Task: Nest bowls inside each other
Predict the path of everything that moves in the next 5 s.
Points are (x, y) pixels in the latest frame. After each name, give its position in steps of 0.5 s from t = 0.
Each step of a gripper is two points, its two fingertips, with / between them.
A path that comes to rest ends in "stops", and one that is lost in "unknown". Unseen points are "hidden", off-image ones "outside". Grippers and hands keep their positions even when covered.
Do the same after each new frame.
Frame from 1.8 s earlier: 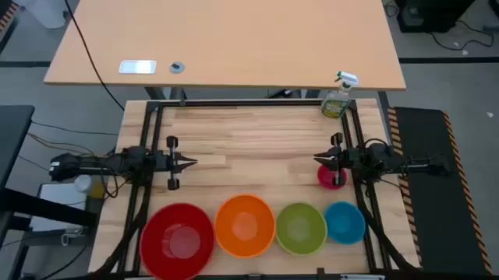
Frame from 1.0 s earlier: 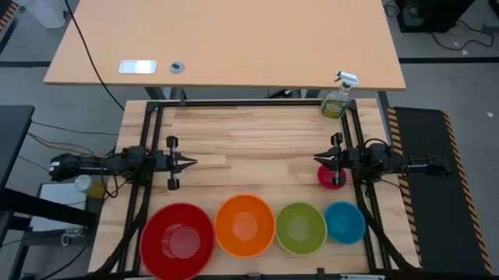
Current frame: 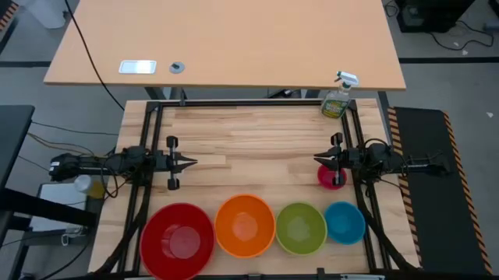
orange bowl: (245, 226) (245, 226) (245, 226) (245, 226) (245, 226) (245, 226) (245, 226) (245, 226) (245, 221) (245, 211) (236, 202)
robot's left gripper: (197, 162)/(197, 163) (178, 148)/(178, 149) (163, 116)/(163, 117) (159, 95)/(159, 96) (181, 111)/(180, 112) (200, 135)/(200, 140) (205, 150)/(206, 158) (204, 157)/(205, 167) (202, 159)/(203, 169) (197, 155)/(197, 165) (191, 148)/(190, 158)
robot's right gripper: (314, 157)/(314, 155) (321, 138)/(322, 136) (328, 122)/(328, 121) (310, 99)/(310, 98) (269, 114)/(269, 113) (254, 153)/(255, 152) (255, 196)/(255, 189) (254, 202)/(255, 194) (256, 199)/(257, 196) (254, 185)/(254, 185) (248, 173)/(248, 173)

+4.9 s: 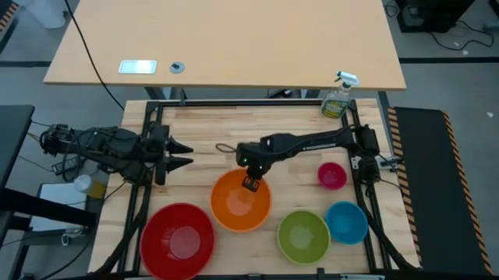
red bowl: (178, 241) (178, 241) (178, 241) (178, 241) (183, 240) (189, 238) (194, 237) (196, 238) (198, 239) stops
orange bowl: (241, 200) (218, 208) (196, 221) (185, 230) (187, 233) (192, 234) (196, 235) (198, 236) stops
robot's left gripper: (192, 150)/(192, 160) (187, 134)/(189, 143) (174, 122)/(173, 134) (172, 123)/(172, 134) (173, 125)/(173, 137) stops
robot's right gripper: (250, 176)/(250, 176) (227, 180)/(227, 180) (206, 193)/(206, 193) (191, 195)/(191, 194) (185, 211)/(185, 211) (196, 209)/(197, 208) (204, 209)/(204, 209) (204, 213)/(205, 209) (208, 205)/(210, 200) (254, 212)/(252, 205) (291, 222)/(287, 214)

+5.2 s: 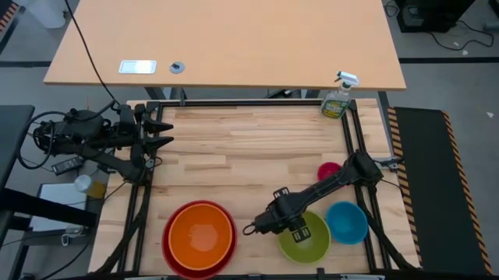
green bowl: (304, 236) (304, 236) (305, 241) (296, 243) (273, 239) (250, 235) (228, 234) (208, 237) (204, 237) (209, 235) (208, 233)
robot's right gripper: (296, 221)/(292, 213) (297, 218)/(294, 213) (301, 220)/(299, 214) (294, 224)/(292, 219) (287, 222)/(287, 222) (267, 216)/(267, 216) (222, 199)/(222, 198) (200, 207)/(200, 206) (211, 209)/(211, 208) (214, 212)/(214, 208) (217, 200)/(218, 193)

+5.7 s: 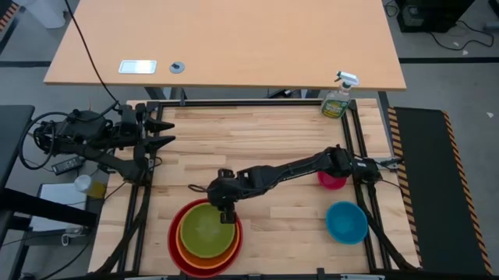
blue bowl: (346, 222) (346, 222) (346, 222) (346, 222) (346, 222) (343, 226) (324, 230) (281, 233) (226, 229) (215, 233) (208, 231)
robot's right gripper: (214, 204)/(214, 197) (226, 197)/(227, 190) (279, 204)/(279, 198) (331, 207)/(329, 201) (336, 209)/(332, 203) (333, 212)/(331, 208) (325, 216)/(325, 216) (278, 216)/(278, 215) (223, 206)/(223, 206) (217, 216)/(217, 215) (224, 205)/(226, 198)

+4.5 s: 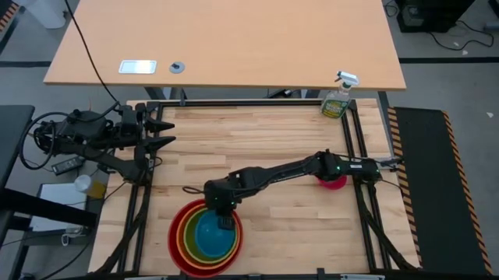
small pink bowl: (332, 176) (332, 176) (332, 176) (332, 176) (332, 176) (334, 173) (296, 171) (234, 185) (212, 217) (213, 231) (217, 234)
robot's left gripper: (174, 126)/(175, 138) (175, 126)/(175, 138) (175, 127)/(175, 138) (175, 127)/(176, 139) (175, 127)/(176, 139) (175, 127)/(176, 138) (176, 127)/(177, 138) (183, 128)/(186, 138) (178, 127)/(181, 137) (179, 132)/(181, 142) (179, 137)/(180, 147)
robot's right gripper: (217, 216)/(217, 215) (224, 205)/(226, 198) (269, 191)/(269, 184) (324, 185)/(329, 179) (321, 190)/(327, 184) (322, 184)/(324, 181) (287, 186)/(287, 185) (231, 200)/(231, 200) (218, 237)/(218, 236) (224, 239)/(222, 236) (231, 235)/(226, 228)

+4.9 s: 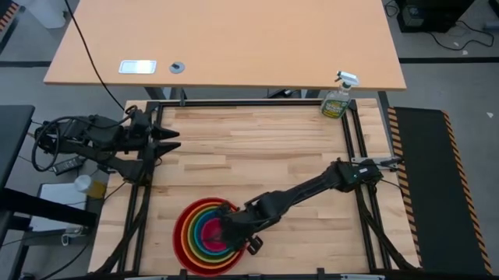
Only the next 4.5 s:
robot's left gripper: (179, 134)/(180, 144) (176, 143)/(176, 151) (180, 142)/(179, 147) (184, 142)/(184, 145) (189, 145)/(190, 146) (188, 141)/(191, 145) stops
robot's right gripper: (229, 238)/(223, 231) (239, 210)/(238, 204) (257, 176)/(258, 172) (284, 155)/(285, 154) (295, 157)/(295, 156) stops

